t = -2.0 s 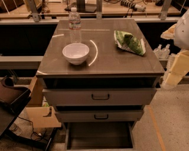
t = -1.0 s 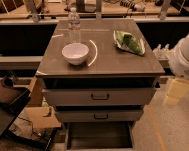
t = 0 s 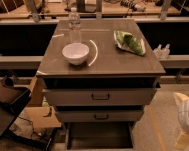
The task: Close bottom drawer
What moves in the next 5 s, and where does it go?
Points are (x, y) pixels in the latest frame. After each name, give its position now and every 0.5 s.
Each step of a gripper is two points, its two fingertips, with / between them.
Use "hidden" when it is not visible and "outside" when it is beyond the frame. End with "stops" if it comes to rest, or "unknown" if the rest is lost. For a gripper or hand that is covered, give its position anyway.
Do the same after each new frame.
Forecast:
robot gripper: (174, 93)/(175, 147) (175, 96)/(175, 148) (177, 106)/(176, 150) (177, 117)/(176, 150) (168, 129)/(171, 150) (164, 132)/(167, 150) (154, 139)/(157, 150) outside outside outside outside

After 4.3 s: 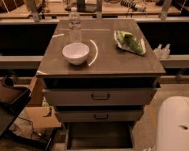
gray drawer with black handle: (99, 137) (99, 137) (99, 137) (99, 137) (99, 137) (99, 137) (99, 137) (99, 136) (99, 135) (99, 133) (99, 130)
robot gripper: outside outside outside outside outside outside outside outside (116, 150)/(115, 150) (112, 145)/(112, 150) (110, 141)/(110, 148)

